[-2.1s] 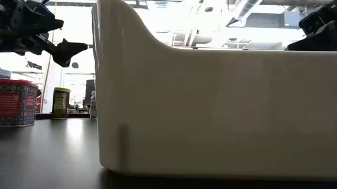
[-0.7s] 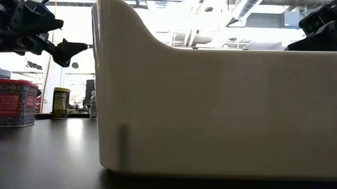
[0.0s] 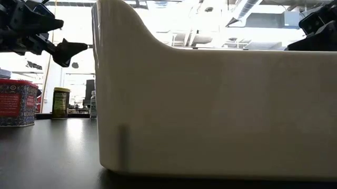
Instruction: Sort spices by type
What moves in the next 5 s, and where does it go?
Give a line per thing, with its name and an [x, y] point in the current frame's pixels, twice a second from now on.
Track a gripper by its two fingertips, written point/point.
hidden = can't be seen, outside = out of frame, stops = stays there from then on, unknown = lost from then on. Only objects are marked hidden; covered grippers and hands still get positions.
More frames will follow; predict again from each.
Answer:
right gripper: [279, 57]/[280, 52] [279, 57]/[280, 52] [279, 57]/[280, 52] [276, 56]/[278, 51] [265, 51]/[270, 54] [266, 33]/[274, 42] [261, 22]/[271, 30] [252, 34]/[268, 38] [249, 61]/[275, 63] [247, 75]/[277, 76] [246, 80]/[277, 81]

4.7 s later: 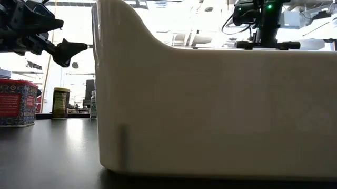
right gripper: [246, 77]/[277, 78] [246, 82]/[276, 82] [249, 98]/[274, 98] [251, 98]/[270, 98] [254, 97]/[266, 97] [247, 88]/[260, 89] [221, 74]/[231, 74] [195, 59]/[202, 60] [194, 86]/[201, 87] [191, 89]/[198, 90] [190, 94]/[198, 95]

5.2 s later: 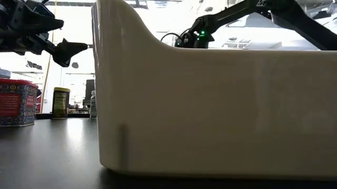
right gripper: [191, 97]/[198, 98] [191, 98]/[198, 99] [191, 98]/[198, 99] [192, 99]/[199, 100] [192, 99]/[199, 100] [190, 99]/[202, 100] [190, 98]/[202, 100] [196, 78]/[209, 81] [199, 59]/[213, 64] [202, 40]/[216, 46] [204, 16]/[218, 24]

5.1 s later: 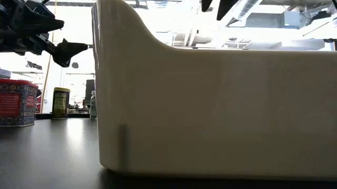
left gripper: [64, 23]/[88, 47] [73, 26]/[89, 48] [99, 21]/[104, 41] [116, 26]/[119, 47] [121, 34]/[123, 51] [119, 51]/[122, 63] [100, 60]/[103, 68] [63, 62]/[65, 63] [33, 69]/[43, 77] [13, 88]/[29, 90] [5, 94]/[21, 93]
right gripper: [204, 12]/[219, 20] [224, 41]/[242, 48] [231, 52]/[249, 61] [241, 38]/[244, 51] [246, 38]/[246, 52] [239, 40]/[245, 53] [235, 48]/[247, 58] [233, 53]/[247, 64] stops

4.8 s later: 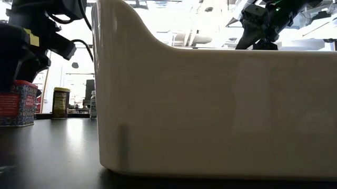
red and blue patterned spice tin: [15, 103] [17, 103] [33, 103] [57, 103] hidden hidden [171, 55] hidden hidden hidden hidden
left gripper: [3, 94]/[21, 93] [9, 93]/[22, 92] [33, 93]/[33, 92] [69, 89]/[58, 89] [105, 75]/[90, 76] [150, 58]/[131, 60] [189, 56]/[166, 57] [194, 78]/[171, 78] [193, 92]/[170, 92] [191, 96]/[168, 96] [191, 96]/[168, 96]
right gripper: [233, 53]/[247, 64] [233, 53]/[247, 64] [234, 55]/[248, 65] [249, 60]/[256, 66] [268, 69]/[264, 71] [286, 77]/[271, 76] [298, 79]/[275, 78] [302, 80]/[276, 79] stops

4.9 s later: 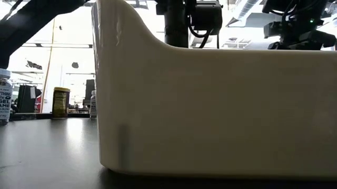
left gripper: [191, 96]/[168, 96] [190, 98]/[166, 98] [195, 98]/[161, 98] [198, 91]/[160, 91] [190, 60]/[163, 68] [186, 46]/[164, 56] [179, 18]/[162, 32] [148, 0]/[139, 15] [106, 28]/[108, 48] [102, 31]/[105, 52] [101, 31]/[103, 55]
right gripper: [304, 80]/[277, 79] [304, 80]/[277, 79] [304, 80]/[277, 79] [303, 80]/[276, 79] [293, 78]/[274, 77] [285, 75]/[276, 74] [276, 67]/[283, 68] [250, 33]/[259, 46] [286, 35]/[304, 42] [324, 43]/[329, 48] outside

